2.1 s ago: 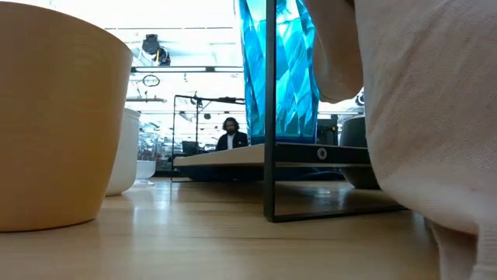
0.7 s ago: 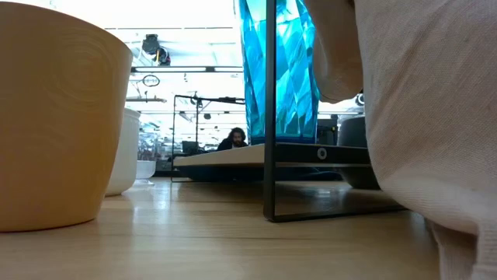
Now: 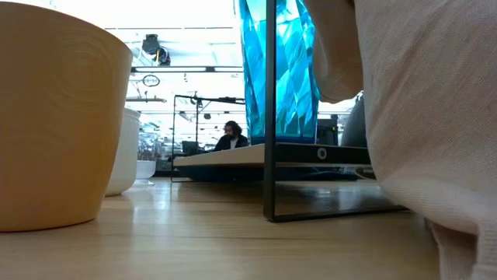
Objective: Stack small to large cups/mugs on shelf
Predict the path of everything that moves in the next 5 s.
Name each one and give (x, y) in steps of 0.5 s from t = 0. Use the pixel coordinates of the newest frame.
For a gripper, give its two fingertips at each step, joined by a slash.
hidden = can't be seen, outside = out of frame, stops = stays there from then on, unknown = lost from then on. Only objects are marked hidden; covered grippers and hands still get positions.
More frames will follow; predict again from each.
dark gray cup: (380, 135) (383, 117) (378, 79) (373, 82) (369, 81) (366, 93) (364, 93) (359, 94) (354, 93) stops
blue faceted tumbler: (280, 65) (280, 65) (280, 65) (280, 65) (280, 65) (280, 65) (280, 65) (276, 65) (269, 65) stops

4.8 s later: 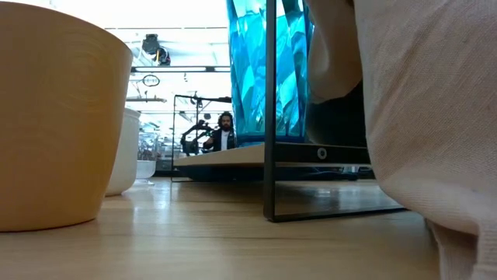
left gripper: outside outside outside outside outside outside (32, 75)/(83, 75) (38, 83)/(89, 83) (43, 92)/(94, 92) (47, 103)/(97, 103) (47, 115)/(97, 115)

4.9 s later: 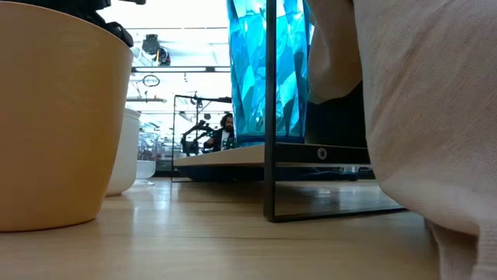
white cup: (98, 151) (98, 151) (98, 151) (92, 150) (89, 118) hidden hidden hidden hidden hidden hidden
left gripper: (47, 113)/(97, 113) (49, 124)/(95, 124) (52, 135)/(89, 135) (56, 140)/(68, 140) (54, 107)/(66, 107) outside outside outside outside outside outside

